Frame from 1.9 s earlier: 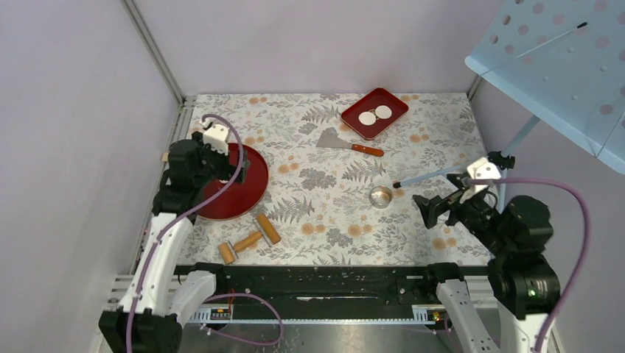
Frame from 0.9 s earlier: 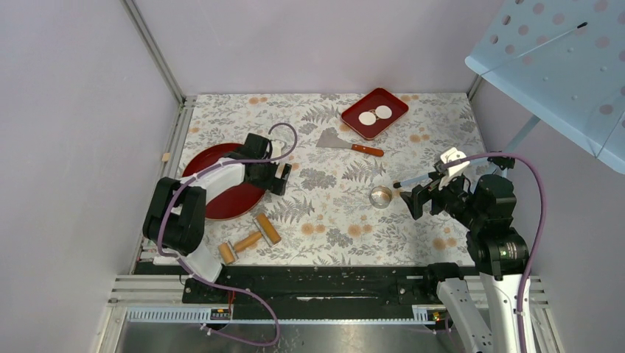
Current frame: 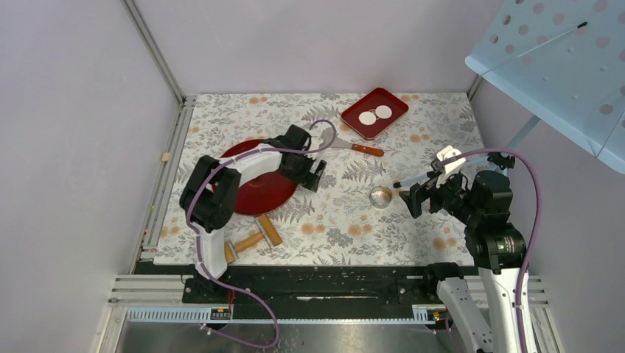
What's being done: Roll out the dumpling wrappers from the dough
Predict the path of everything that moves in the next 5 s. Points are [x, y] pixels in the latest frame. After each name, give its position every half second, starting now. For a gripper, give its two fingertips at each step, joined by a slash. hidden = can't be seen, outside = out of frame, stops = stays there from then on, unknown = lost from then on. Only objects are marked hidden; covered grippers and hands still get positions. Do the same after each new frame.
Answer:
round red plate: [256, 176] [293, 179] [308, 187] [314, 190] stops
wooden double-ended roller: [249, 240] [249, 240] [249, 240] [249, 240] [249, 240] [249, 241] [246, 196] [269, 150] [279, 155] stops
robot's left gripper: [298, 181]/[317, 191] [337, 196]/[353, 210] [352, 208]/[368, 226] [297, 165]/[314, 190] [251, 216]/[262, 239] [250, 235]/[255, 246] [246, 208]/[250, 212] [269, 133]/[275, 133] [276, 157]/[279, 153] [277, 152]/[279, 147] [278, 151]/[280, 147]
robot's right gripper: [400, 191]/[426, 173] [400, 192]/[425, 173] [400, 191]/[426, 173] [400, 190]/[426, 173] [400, 191]/[426, 173] [400, 191]/[426, 173] [395, 182]/[419, 161] [349, 150]/[363, 130] [303, 177]/[318, 159] [279, 182]/[294, 166] [282, 187]/[288, 182]

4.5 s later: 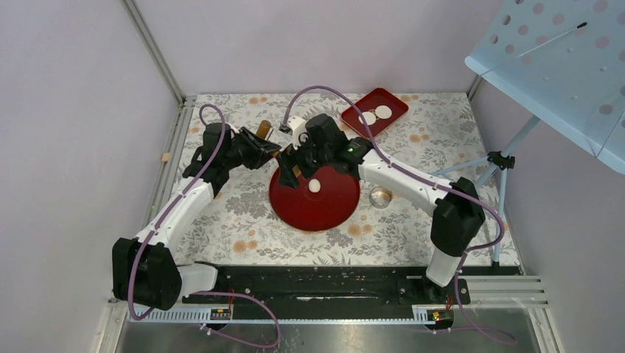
wooden double-ended roller: [279, 153] [279, 153] [306, 143] [316, 159] [319, 171] [317, 174] [311, 174] [314, 154] [315, 144] [315, 150] [317, 152]
robot's left gripper: [277, 152]/[279, 147] [278, 152]/[280, 147] [269, 138]/[280, 122] [285, 119]/[294, 119] [304, 134]/[297, 145] [312, 154]/[302, 171] [312, 169]/[309, 175] [316, 147]/[315, 149] [308, 140]/[309, 140] [313, 145]/[313, 145] [316, 148]/[317, 148]
robot's right gripper: [279, 182]/[295, 166] [282, 188]/[288, 182] [304, 181]/[309, 172] [325, 200]/[327, 189] [329, 211]/[330, 200] [333, 215]/[333, 205] [332, 208]/[333, 199] [326, 181]/[338, 159] [327, 157]/[337, 153] [325, 149]/[333, 149] [326, 149]/[329, 149]

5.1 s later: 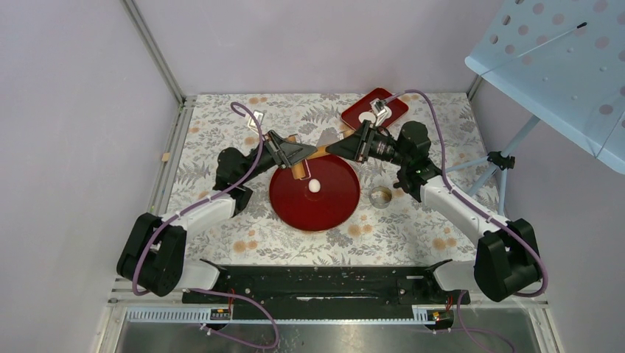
round red plate: [314, 190] [314, 190] [314, 190] [314, 190] [314, 190] [324, 183] [326, 184] stops
white dough ball: [314, 185] [314, 185] [314, 185] [314, 185] [314, 185] [323, 179] [325, 178] [326, 183] stops
wooden double-ended roller: [317, 152] [323, 158] [325, 157] [327, 158] [329, 159] [329, 168] [329, 164] [329, 168] stops
robot's left gripper: [316, 148]/[317, 148] [306, 144]/[311, 141] [264, 116]/[286, 120] [263, 169]/[283, 168] [275, 172]/[287, 172] [284, 174]/[284, 174] [287, 175]/[288, 175] stops
robot's right gripper: [327, 148]/[329, 149] [329, 154]/[332, 153] [334, 146]/[340, 140] [325, 163]/[330, 155] [327, 162]/[332, 154] [325, 170]/[329, 163] [325, 168]/[329, 160] [326, 172]/[330, 164] [325, 176]/[327, 167] stops

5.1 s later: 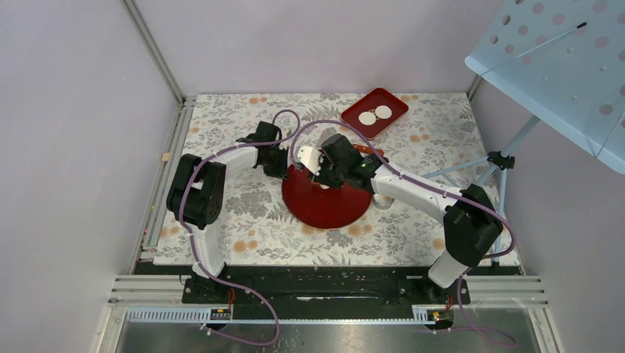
wooden double-ended roller: [328, 172] [328, 172] [328, 173] [328, 173] [328, 174] [328, 177] [328, 171] [327, 155] [335, 164] [337, 169] [335, 170]
robot's right gripper: [324, 180]/[327, 172] [324, 180]/[326, 172] [324, 182]/[326, 173] [325, 182]/[326, 173] [325, 182]/[326, 174] [325, 184]/[327, 176] [329, 196]/[330, 188] [322, 159]/[328, 152] [335, 158]/[342, 158] [332, 162]/[340, 163] [331, 163]/[339, 164]

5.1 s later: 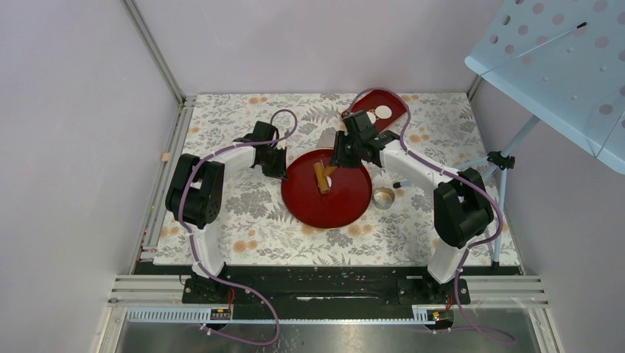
wooden double-ended roller: [335, 170] [335, 171] [329, 174] [319, 177] [329, 157] [339, 173] [336, 173] [333, 178] [331, 182] stops
robot's right gripper: [331, 163]/[339, 164] [331, 165]/[339, 166] [328, 166]/[335, 167] [313, 178]/[319, 178] [330, 152]/[335, 146] [336, 179]/[338, 171] [334, 182]/[336, 174] [335, 187]/[336, 178] [336, 189]/[336, 180] stops

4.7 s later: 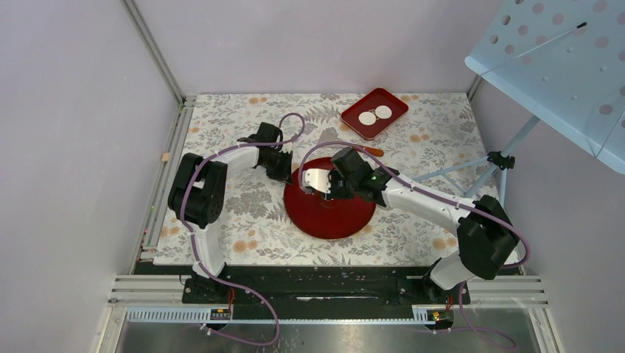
wooden double-ended roller: [330, 185] [330, 187] [330, 190] [331, 196] [337, 206] [331, 191] [326, 185] [327, 190] [328, 192] stops
robot's right gripper: [336, 192]/[336, 184] [336, 194]/[336, 186] [337, 196]/[336, 188] [339, 207]/[338, 198] [341, 220]/[341, 211] [331, 194]/[332, 185] [328, 188]/[329, 180] [330, 196]/[331, 187] [331, 198]/[331, 190] stops

